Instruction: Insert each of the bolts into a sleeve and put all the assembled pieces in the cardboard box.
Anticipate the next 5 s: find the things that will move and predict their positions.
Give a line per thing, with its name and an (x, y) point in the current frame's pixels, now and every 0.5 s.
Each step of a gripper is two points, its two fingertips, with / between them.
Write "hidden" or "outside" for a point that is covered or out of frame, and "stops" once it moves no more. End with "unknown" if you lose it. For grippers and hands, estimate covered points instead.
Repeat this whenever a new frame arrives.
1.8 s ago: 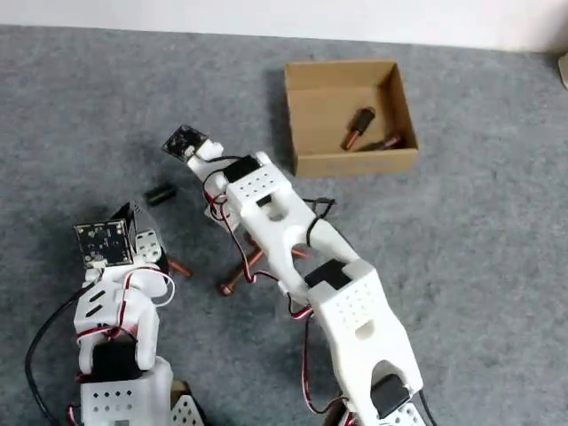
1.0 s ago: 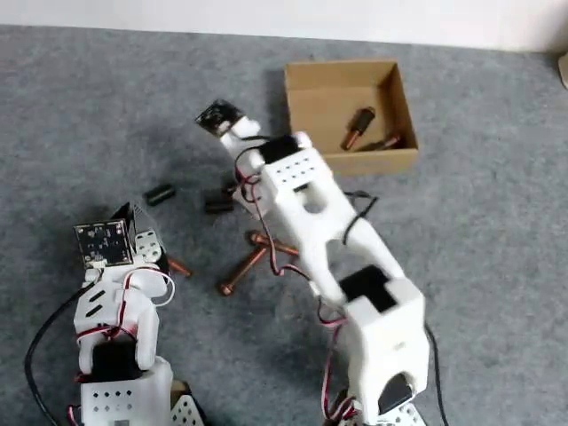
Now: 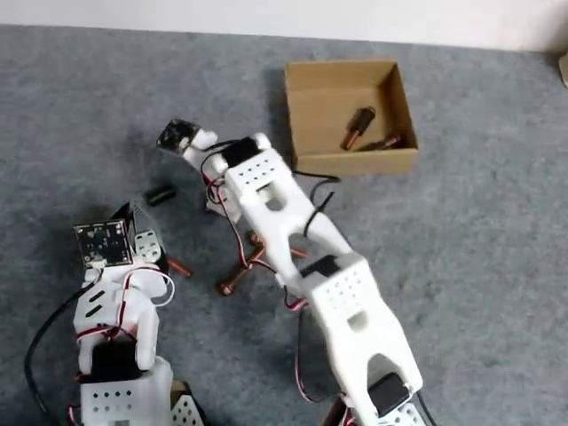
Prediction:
black sleeve: (218, 195) hidden hidden hidden (213, 126) (261, 167) (309, 209) (357, 250) (352, 253) (353, 253) (357, 251)
black sleeve: (219, 206) (216, 207) (201, 209) (201, 209) (201, 209) (201, 209) (201, 209) (201, 209) hidden hidden (201, 209)
left gripper: (128, 204)/(135, 202) (128, 204)/(135, 202) (128, 204)/(135, 202) (128, 204)/(135, 202) (128, 204)/(135, 201) (149, 206)/(159, 203) (171, 208)/(183, 205) (193, 209)/(207, 208) (202, 213)/(217, 217) (208, 221)/(224, 226) (208, 230)/(225, 228)
right gripper: (214, 201)/(233, 186) (216, 205)/(232, 189) (217, 203)/(228, 193) (221, 179)/(233, 170) (209, 130)/(222, 121) (256, 171)/(270, 162) (304, 211)/(318, 204) (351, 251)/(367, 245) (347, 256)/(362, 249) (347, 257)/(362, 251) (351, 256)/(367, 250)

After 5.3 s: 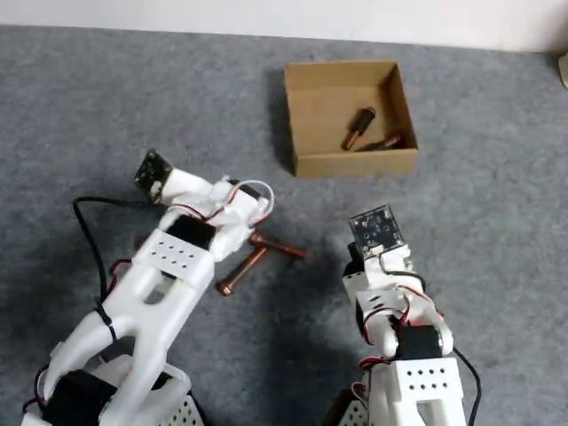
copper bolt: (242, 272) (242, 272) (242, 272) hidden hidden hidden hidden hidden (204, 247) (195, 270) (184, 299)
left gripper: (206, 228)/(224, 222) (211, 243)/(227, 245) (216, 257)/(231, 268) (226, 261)/(241, 277) (236, 260)/(251, 278) (231, 268)/(245, 284) (232, 270)/(243, 281) (233, 272)/(240, 279) (204, 255)/(211, 263) (180, 260)/(184, 275) (170, 269)/(180, 297)

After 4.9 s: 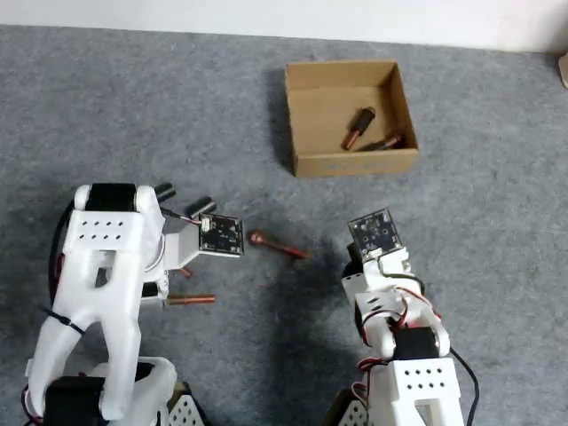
black sleeve: (356, 252) (356, 252) (356, 252) (356, 252) (356, 252) (356, 252) (356, 252) (356, 252) (356, 252) (352, 253) (326, 259)
copper bolt: (183, 300) (189, 297) (189, 297) (189, 297) (189, 297) (183, 303) (177, 265) (148, 168) (128, 197) (151, 238) (182, 184)
left gripper: (163, 274)/(165, 300) (196, 250)/(240, 284) (162, 280)/(209, 300) (160, 300)/(195, 288) (167, 307)/(193, 288) (176, 302)/(185, 296) (171, 265)/(181, 260) (139, 161)/(151, 156) (120, 196)/(138, 191) (143, 236)/(158, 232) (173, 180)/(189, 182)
right gripper: (350, 256)/(365, 251) (350, 256)/(365, 251) (350, 256)/(365, 251) (350, 256)/(365, 251) (350, 256)/(365, 251) (350, 256)/(365, 251) (350, 256)/(365, 251) (350, 256)/(365, 251) (350, 256)/(365, 251) (345, 258)/(361, 253) (319, 266)/(335, 258)

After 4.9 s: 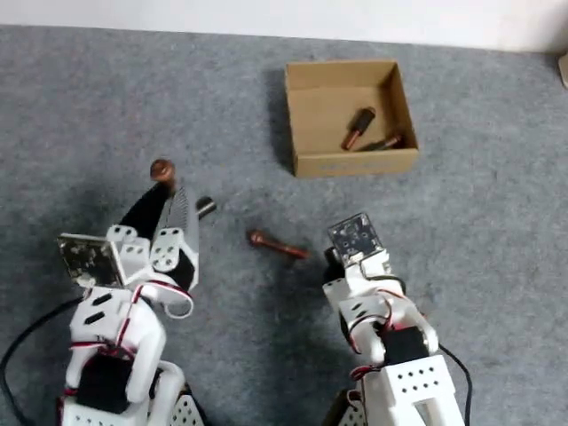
black sleeve: (335, 259) (289, 257) (272, 253) (273, 255) (279, 258) (288, 257) (291, 255) (292, 254) (294, 254) (318, 232) (356, 186)
copper bolt: (176, 185) (208, 178) (234, 193) (244, 206) (264, 231) (278, 242) (290, 254) (295, 258) (297, 259) (321, 237) (356, 192)
left gripper: (167, 181)/(182, 185) (200, 174)/(217, 170) (226, 188)/(244, 184) (236, 199)/(252, 195) (255, 222)/(271, 219) (267, 229)/(284, 227) (272, 235)/(309, 255) (234, 213)/(291, 211) (227, 206)/(243, 200) (215, 206)/(225, 201) (202, 200)/(211, 197)
right gripper: (328, 266)/(344, 258) (284, 266)/(299, 255) (263, 260)/(283, 248) (264, 262)/(284, 249) (270, 263)/(288, 249) (279, 261)/(297, 247) (281, 257)/(300, 244) (281, 255)/(301, 243) (283, 256)/(303, 245) (306, 235)/(327, 225) (344, 189)/(366, 183)

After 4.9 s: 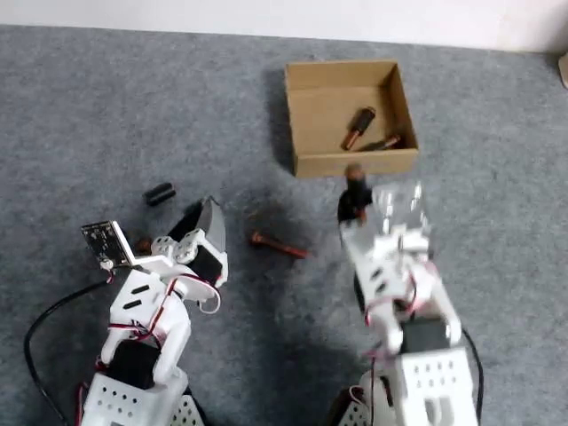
black sleeve: (358, 191) (347, 168) (337, 145) (327, 132) (319, 135) (310, 138) (304, 139) stops
copper bolt: (359, 197) (348, 173) (338, 149) (328, 135) (320, 137) (311, 139) (305, 140) stops
copper bolt: (278, 245) (278, 245) (278, 245) (278, 245) (278, 245) (278, 245) (278, 245) hidden hidden (275, 257) (285, 272)
left gripper: (202, 200)/(211, 197) (202, 199)/(211, 195) (202, 198)/(211, 194) (201, 197)/(210, 192) (199, 196)/(208, 192) (197, 196)/(206, 191) (178, 193)/(186, 188) (144, 189)/(150, 185) (132, 188)/(138, 185) stops
right gripper: (345, 194)/(367, 188) (340, 168)/(365, 163) (334, 142)/(364, 138) (327, 144)/(357, 138) (317, 186)/(341, 178) (306, 228)/(325, 218) (286, 255)/(302, 242) (269, 257)/(283, 240) (265, 253)/(277, 237) (268, 258)/(275, 250) (278, 272)/(285, 265)

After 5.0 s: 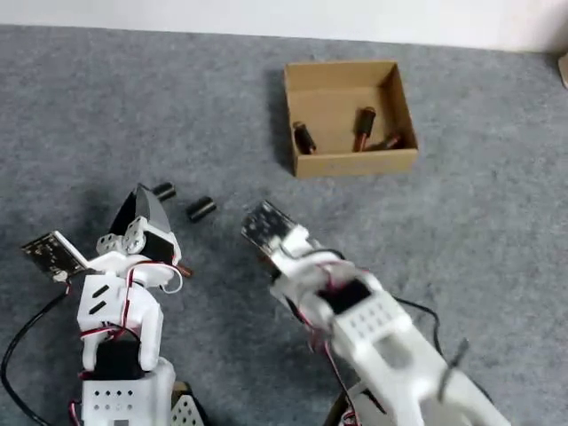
black sleeve: (201, 209) (201, 209) hidden hidden hidden hidden hidden (214, 232) (256, 243) (292, 253) (296, 253)
copper bolt: (285, 272) hidden (300, 295) (300, 295) (300, 295) hidden hidden (334, 262) (346, 227) (349, 199) (323, 203)
left gripper: (135, 188)/(141, 184) (170, 192)/(179, 189) (180, 195)/(193, 199) (194, 207)/(207, 221) (189, 203)/(205, 222) (204, 217)/(218, 234) (219, 232)/(230, 246) (209, 226)/(224, 238) (250, 238)/(263, 253) (286, 248)/(297, 266) (290, 248)/(302, 266)
right gripper: (278, 272)/(285, 265) (293, 306)/(300, 298) (291, 296)/(298, 288) (291, 296)/(298, 288) (293, 294)/(301, 287) (304, 289)/(313, 282) (315, 284)/(324, 277) (326, 258)/(338, 255) (339, 219)/(353, 220) (343, 189)/(359, 192) (319, 194)/(335, 195)

